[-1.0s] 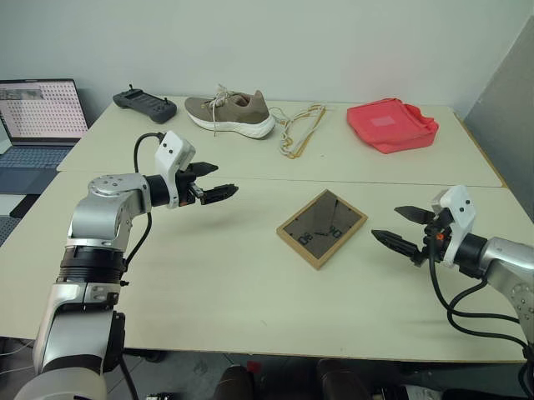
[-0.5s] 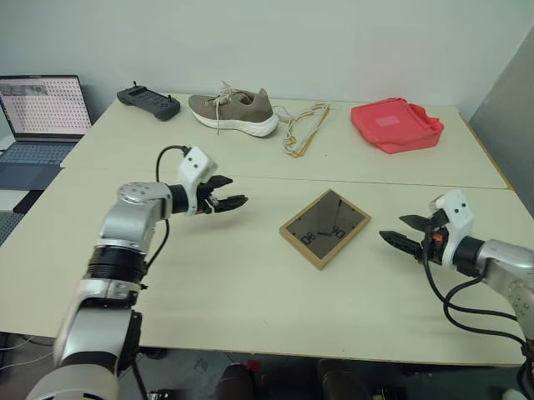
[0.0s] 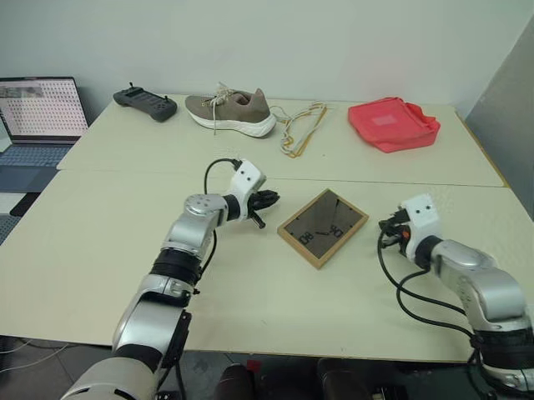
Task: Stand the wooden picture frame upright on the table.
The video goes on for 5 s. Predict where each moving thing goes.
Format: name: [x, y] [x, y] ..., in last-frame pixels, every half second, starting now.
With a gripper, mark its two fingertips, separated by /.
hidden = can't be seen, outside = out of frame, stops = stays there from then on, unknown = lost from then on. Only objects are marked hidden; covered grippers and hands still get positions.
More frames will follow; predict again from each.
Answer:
wooden picture frame: [323, 227] [311, 233] [296, 239] [295, 241] [293, 242] [285, 242] [278, 242] [276, 213] [280, 196] [282, 190] [283, 199]
left gripper: [278, 193]/[279, 198] [273, 220]/[277, 223] [264, 245]/[267, 248] [246, 254]/[250, 257] [257, 260]/[262, 260] [271, 263]/[278, 260] [276, 264]/[283, 261] [275, 240]/[282, 236] [277, 227]/[284, 222] [279, 224]/[286, 219] [278, 231]/[284, 227]
right gripper: [379, 223]/[381, 242] [349, 227]/[353, 241] [324, 237]/[329, 244] [333, 235]/[338, 241] [333, 236]/[338, 241] [315, 243]/[320, 248] [306, 248]/[311, 252] [329, 199]/[326, 203] [304, 172]/[291, 185] [284, 167]/[263, 190] [343, 170]/[325, 202]

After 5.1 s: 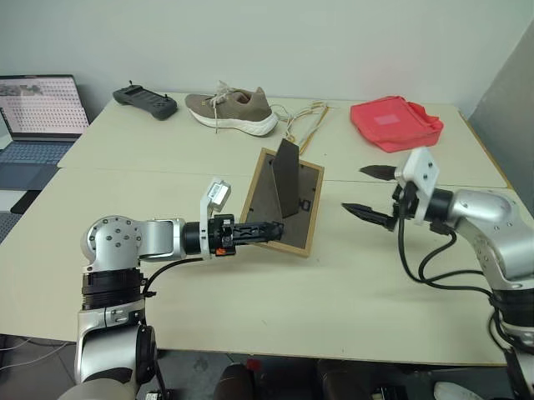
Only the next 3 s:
wooden picture frame: [283, 201] [300, 206] [302, 207] [303, 196] [306, 168] [315, 182] [325, 182]
left gripper: [277, 233]/[284, 229] [290, 235]/[298, 231] [292, 239]/[302, 233] [277, 234]/[294, 226] [239, 197]/[262, 209] [237, 192]/[263, 212] [239, 188]/[261, 208]
right gripper: [359, 170]/[341, 204] [338, 195]/[345, 161] [324, 202]/[321, 179] [322, 192]/[320, 184] [317, 181]/[311, 193] [323, 200]/[315, 209] [343, 211]/[329, 232]

